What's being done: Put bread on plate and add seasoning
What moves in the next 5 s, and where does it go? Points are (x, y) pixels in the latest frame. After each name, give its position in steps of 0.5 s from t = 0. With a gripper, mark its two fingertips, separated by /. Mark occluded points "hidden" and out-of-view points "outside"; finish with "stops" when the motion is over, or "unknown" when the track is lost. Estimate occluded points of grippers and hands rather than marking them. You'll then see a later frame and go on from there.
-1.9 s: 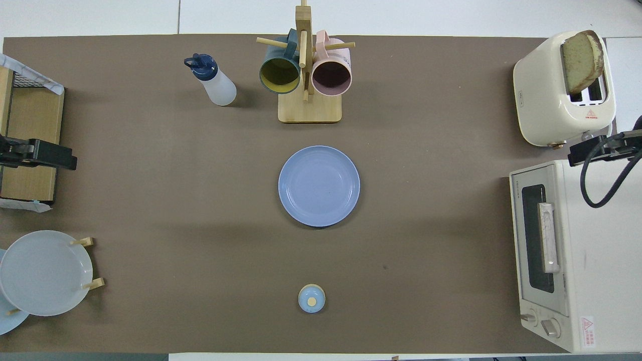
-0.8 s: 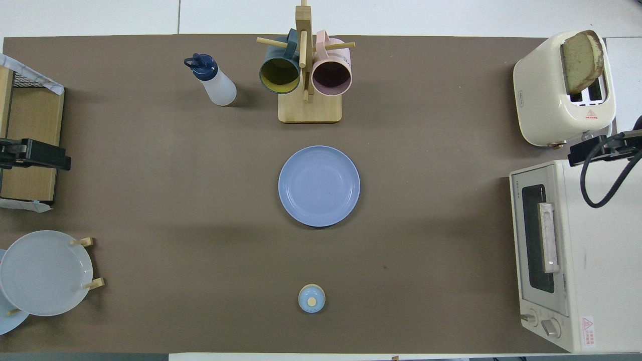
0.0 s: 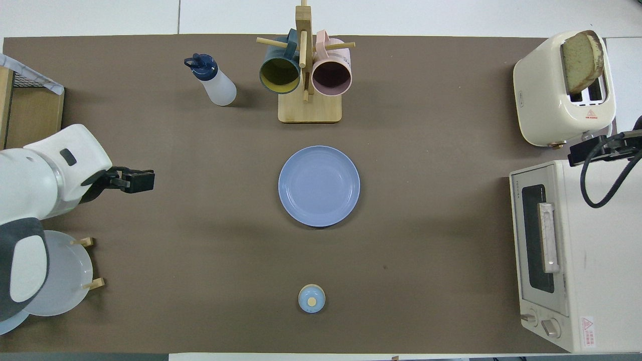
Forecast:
robot's left gripper: (147, 173)/(100, 164) (190, 179)/(149, 171) (204, 162)/(167, 156) (204, 150)/(167, 146) (235, 141)/(200, 138) (240, 130)/(205, 132) (241, 109)/(205, 111) (225, 85)/(189, 86) (232, 82)/(196, 81) (234, 84)/(198, 84) (236, 85)/(201, 85)

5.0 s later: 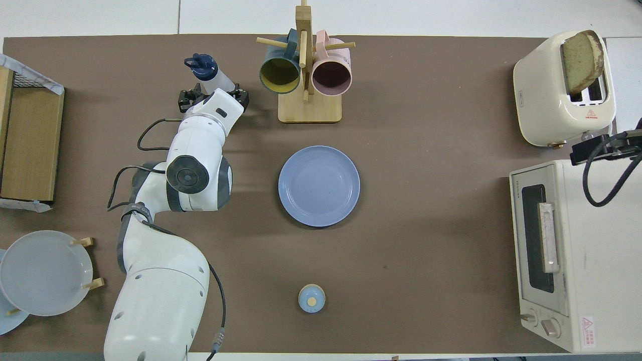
seasoning bottle with blue cap: (213, 80) (214, 80) (210, 77) (204, 73) (181, 57) (166, 74) (139, 112) (125, 166) (151, 206) (166, 223) (164, 223)
slice of bread: (582, 62) (582, 62) (582, 62) (582, 62) (588, 69) (466, 119) (359, 163) (322, 178) (325, 184) (330, 188) (339, 186)
robot's left gripper: (236, 85)/(201, 85) (230, 84)/(209, 84) (224, 82)/(204, 82) (216, 77)/(199, 77) (193, 66)/(174, 65) (182, 84)/(164, 74) (138, 130)/(126, 111) (112, 181)/(108, 159) (141, 220)/(141, 198) (155, 237)/(156, 214) (154, 237)/(154, 214)
robot's right gripper: (630, 152)/(575, 158) outside/(595, 97) (621, 56)/(580, 63) (596, 50)/(581, 53) (601, 51)/(596, 54) (481, 98)/(476, 101) (360, 158)/(357, 159) (325, 165)/(322, 165) (329, 180)/(326, 180) (340, 181)/(334, 182) (359, 176)/(324, 178)

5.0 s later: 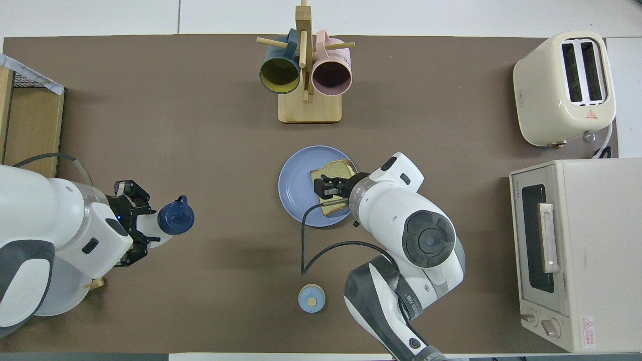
robot's right gripper: (357, 176)/(324, 179) (361, 166)/(321, 168) (363, 148)/(320, 145) (303, 160)/(284, 154) (236, 211)/(221, 208) (217, 198)/(199, 194) (208, 195)/(194, 192) (210, 197)/(194, 194) (203, 206)/(189, 204) (204, 203)/(190, 201) (200, 201)/(192, 200)

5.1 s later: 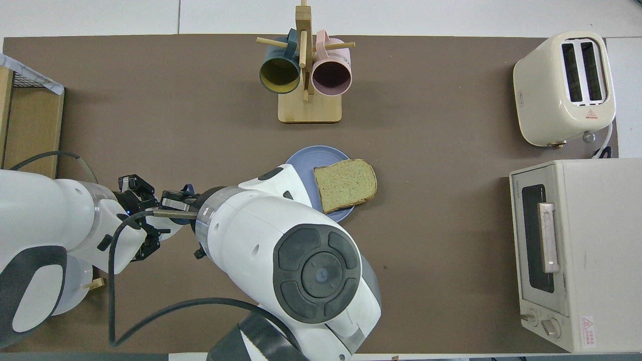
seasoning bottle with blue cap: (172, 216) (167, 209) (166, 204) (170, 211) (186, 212) (238, 201) (257, 196) (263, 196) (252, 189) (255, 186) (256, 186)
robot's left gripper: (164, 228)/(161, 206) (164, 222)/(160, 200) (163, 219)/(159, 197) (166, 224)/(163, 202) (174, 226)/(171, 204) (217, 213)/(212, 191) (246, 206)/(243, 185) (253, 206)/(253, 186) (240, 198)/(242, 177) (239, 190)/(242, 170) (239, 191)/(244, 171)
robot's right gripper: (200, 201)/(192, 199) (189, 186)/(182, 183) (186, 173)/(179, 170) (204, 151)/(200, 148) (340, 143)/(307, 122) (492, 135)/(446, 128) (590, 159)/(536, 153) (615, 169)/(560, 167) stops

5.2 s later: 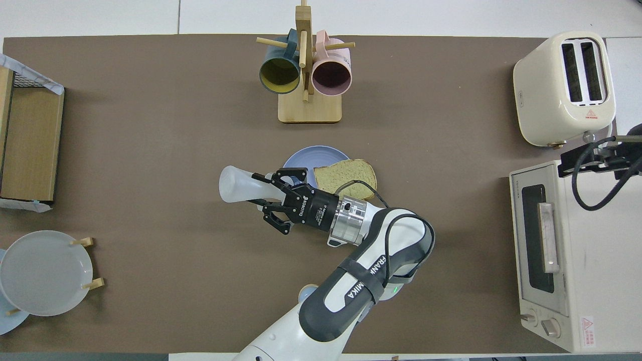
seasoning bottle with blue cap: (257, 187) (267, 188) (248, 165) (265, 176) (256, 170) (243, 158) (230, 133) (222, 114) (220, 106) (218, 99) (219, 97)
robot's left gripper: (247, 195)/(252, 176) (257, 195)/(263, 176) (237, 172)/(243, 153) (261, 188)/(269, 170) (242, 174)/(248, 155) (234, 171)/(238, 152) (213, 151)/(206, 131) (207, 130)/(189, 115) (211, 126)/(193, 112) (211, 126)/(193, 112) (220, 115)/(200, 104)

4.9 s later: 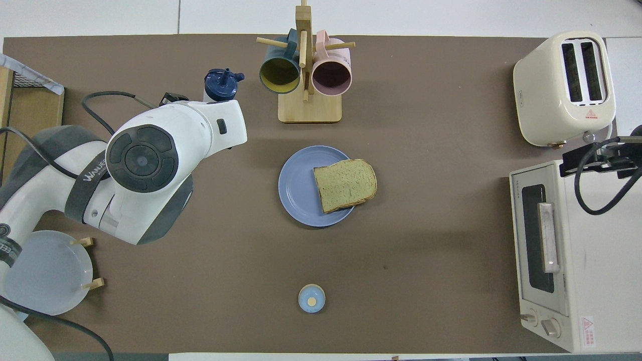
seasoning bottle with blue cap: (219, 97) (218, 94) (218, 91) (216, 90) (199, 104) (194, 99) (201, 90) (200, 88) (194, 86) stops
robot's left gripper: (219, 118)/(200, 106) (220, 115)/(200, 104) (220, 115)/(200, 104) (224, 103)/(203, 95) (210, 113)/(190, 107) (207, 108)/(187, 103) (216, 95)/(198, 94) (214, 93)/(198, 93) (206, 92)/(188, 89) (208, 95)/(187, 91) (211, 100)/(176, 94)

